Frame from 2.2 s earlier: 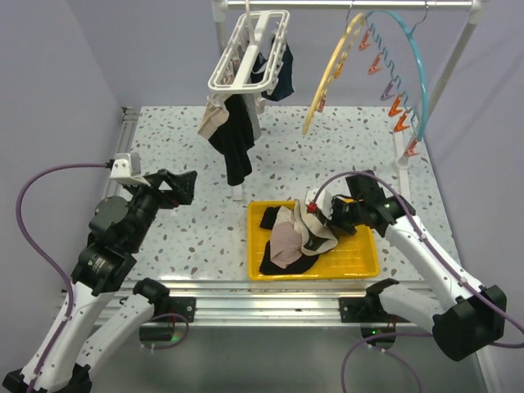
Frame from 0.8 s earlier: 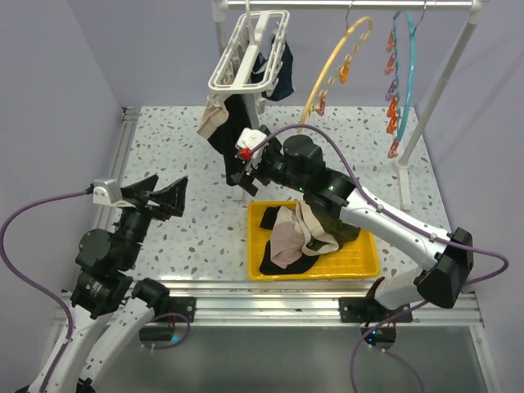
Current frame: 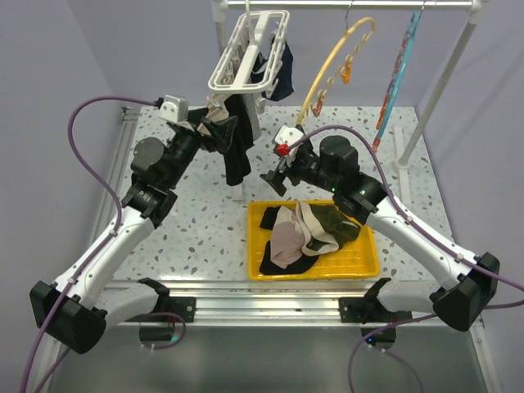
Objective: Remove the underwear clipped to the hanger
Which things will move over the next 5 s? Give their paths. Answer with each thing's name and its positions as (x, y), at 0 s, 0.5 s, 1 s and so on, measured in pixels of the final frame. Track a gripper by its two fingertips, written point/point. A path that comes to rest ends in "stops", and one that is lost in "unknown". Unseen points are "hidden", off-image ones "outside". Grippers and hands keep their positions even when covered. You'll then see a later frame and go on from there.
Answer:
black underwear with beige waistband: (230, 133) (230, 133) (229, 133) (225, 131) (229, 130) (231, 129) (231, 130) (234, 132) (241, 133) (266, 142) (285, 143)
grey striped underwear: (248, 105) (248, 105) (250, 105) (249, 106) (249, 105) (250, 105) (250, 105) (252, 103) (249, 99) (236, 95) (235, 99)
navy underwear: (274, 72) (274, 72) (279, 76) (277, 80) (275, 79) (274, 78) (273, 76) (275, 74) (269, 74) (263, 73) (256, 72)
white clip hanger: (249, 54) (249, 54) (249, 56) (248, 56) (248, 55) (248, 55) (249, 55) (251, 54) (249, 55) (255, 54) (260, 53)
robot's left gripper: (208, 108)/(235, 116) (209, 93)/(230, 98) (209, 90)/(228, 94) (168, 106)/(201, 113) (136, 169)/(167, 161) (130, 187)/(159, 175) (131, 187)/(160, 175) (131, 187)/(160, 175) (136, 184)/(166, 174) (175, 162)/(203, 162) (212, 136)/(235, 137)
robot's right gripper: (261, 175)/(278, 145) (261, 181)/(277, 152) (261, 186)/(276, 156) (253, 192)/(264, 162) (224, 189)/(238, 162) (223, 166)/(241, 148) (227, 160)/(238, 149) (235, 156)/(236, 156) (257, 145)/(257, 144) (290, 168)/(290, 168) (326, 162)/(327, 162)

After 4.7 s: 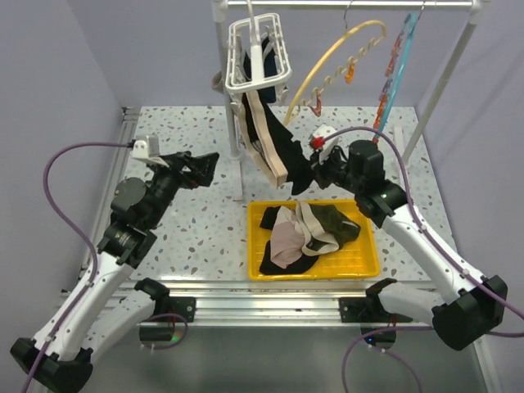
black underwear with beige waistband: (274, 146) (289, 142) (305, 138) (315, 136) (314, 135) (314, 135) (330, 146) (352, 165) (335, 166) (335, 184) (334, 187)
grey striped underwear: (232, 94) (236, 101) (240, 108) (243, 113) (244, 113) (244, 113) (244, 113) (245, 112) (245, 111) (245, 105) (245, 106)
navy underwear: (261, 72) (253, 71) (245, 71) (241, 70) (243, 70) (244, 70) (246, 71) (253, 74) (264, 79) (269, 76) (275, 83)
white clip hanger: (257, 54) (262, 53) (267, 52) (270, 52) (270, 52) (270, 52) (269, 52) (265, 53) (259, 55) (251, 55) (249, 56)
robot's left gripper: (190, 151)/(216, 153) (219, 126)/(242, 130) (237, 103)/(257, 116) (248, 85)/(260, 98) (255, 71)/(264, 83) (259, 66)/(265, 77) (262, 69)/(262, 69) (254, 71)/(264, 86) (230, 78)/(250, 94) (210, 101)/(236, 115) (182, 124)/(213, 132)
robot's right gripper: (303, 166)/(303, 166) (335, 159)/(335, 158) (346, 149)/(346, 149) (348, 146)/(348, 145) (349, 145)/(349, 145) (348, 146)/(348, 146) (348, 146)/(348, 146) (348, 146)/(349, 146) (345, 151)/(357, 147) (343, 173)/(362, 160) (330, 202)/(341, 180)

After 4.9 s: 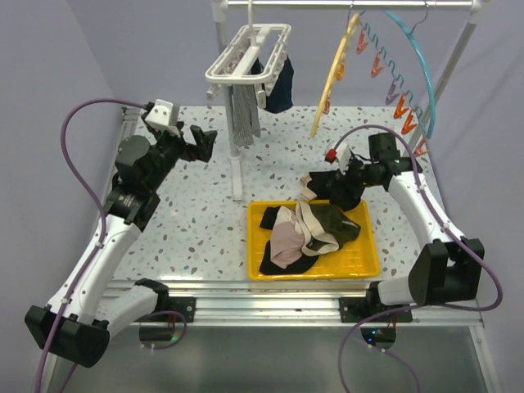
black underwear with beige waistband: (334, 187) (334, 187) (333, 184) (321, 186) (326, 208) (328, 227) (329, 230) (326, 226) stops
robot's left gripper: (184, 123)/(215, 131) (161, 140)/(194, 142) (149, 164)/(182, 161) (140, 183)/(172, 176) (141, 182)/(172, 176) (143, 180)/(174, 176) (153, 164)/(181, 160) (175, 137)/(203, 136) (175, 150)/(202, 150) (161, 170)/(189, 169) (154, 183)/(183, 179)
robot's right gripper: (331, 202)/(342, 180) (327, 199)/(334, 183) (329, 184)/(329, 183) (337, 164)/(338, 164) (337, 182)/(337, 181) (323, 235)/(323, 234) (322, 249)/(325, 237) (318, 224)/(324, 190) (277, 188)/(285, 154) (247, 188)/(261, 160) (244, 141)/(267, 125)

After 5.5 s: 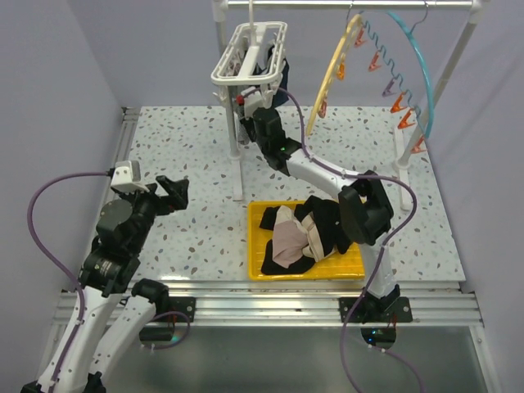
grey striped underwear: (245, 103) (262, 110) (263, 123) (263, 126) (270, 126) (291, 127) (303, 132) (296, 136) stops
navy underwear: (271, 79) (282, 75) (282, 87) (241, 86) (238, 96) (243, 100) (258, 106) (259, 108) (261, 110) (264, 111) (267, 105)
white clip hanger: (250, 56) (256, 56) (271, 58) (284, 52) (291, 51) (306, 52) (324, 52) (329, 53) stops
yellow curved hanger: (334, 72) (354, 82) (369, 82) (373, 81) (367, 73) (382, 78) (365, 67) (361, 70) (360, 72) (362, 71) (364, 70)
robot's left gripper: (157, 183)/(186, 179) (155, 182)/(185, 179) (162, 177)/(191, 174) (163, 177)/(192, 174) (163, 175)/(192, 173) (164, 175)/(193, 173) (167, 172)/(196, 172) (167, 172)/(196, 172) (167, 168)/(195, 169) (179, 153)/(208, 159) (218, 102)/(239, 124)
robot's right gripper: (253, 120)/(255, 119) (277, 126)/(277, 126) (283, 136)/(284, 136) (278, 152)/(278, 152) (283, 153)/(283, 153) (315, 138)/(315, 137) (329, 140)/(330, 140) (304, 163)/(305, 163) (298, 169)/(298, 169) (305, 168)/(305, 167) (300, 163)/(301, 163)

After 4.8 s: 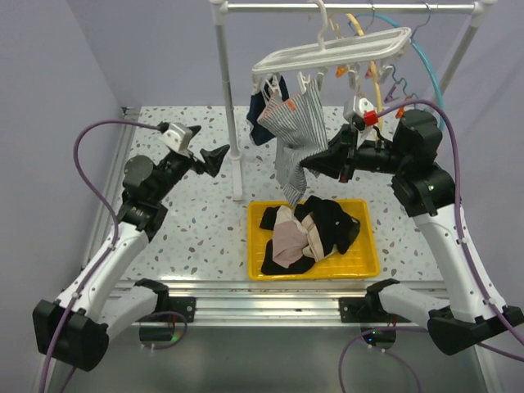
navy underwear: (266, 111) (260, 110) (268, 110) (271, 95) (270, 93) (269, 94) (270, 94) (271, 93) (272, 91) (270, 89) (268, 92)
robot's left gripper: (201, 127)/(228, 145) (231, 76)/(248, 99) (251, 69)/(265, 93) (237, 82)/(257, 100) (250, 94)/(261, 95) (244, 82)/(255, 79) (262, 80)/(273, 75) (266, 74)/(279, 70) (266, 72)/(281, 66) (276, 67)/(278, 66) (264, 78)/(282, 72)

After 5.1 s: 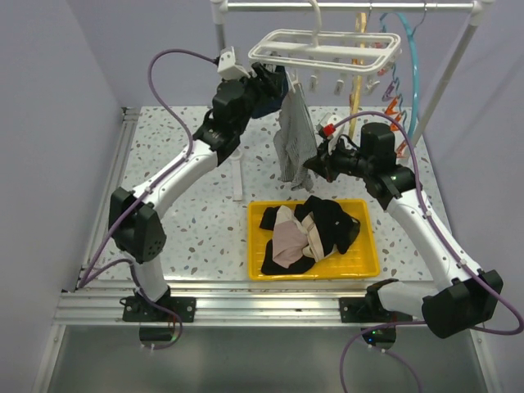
grey striped underwear: (295, 142) (291, 140) (290, 137) (287, 136) (286, 136) (288, 136) (288, 134) (287, 133) (287, 132) (286, 132) (298, 168)
blue curved hanger: (400, 80) (399, 80) (400, 79) (397, 79) (394, 78) (393, 77) (392, 75) (391, 74) (390, 74) (391, 76) (395, 77)
robot's left gripper: (261, 81)/(280, 74) (251, 76)/(269, 69) (275, 77)/(294, 71) (283, 83)/(302, 77) (289, 79)/(302, 75) (293, 75)/(298, 74) (282, 77)/(303, 71) (272, 76)/(294, 69) (277, 73)/(298, 66) (282, 73)/(299, 69) (293, 69)/(295, 68)

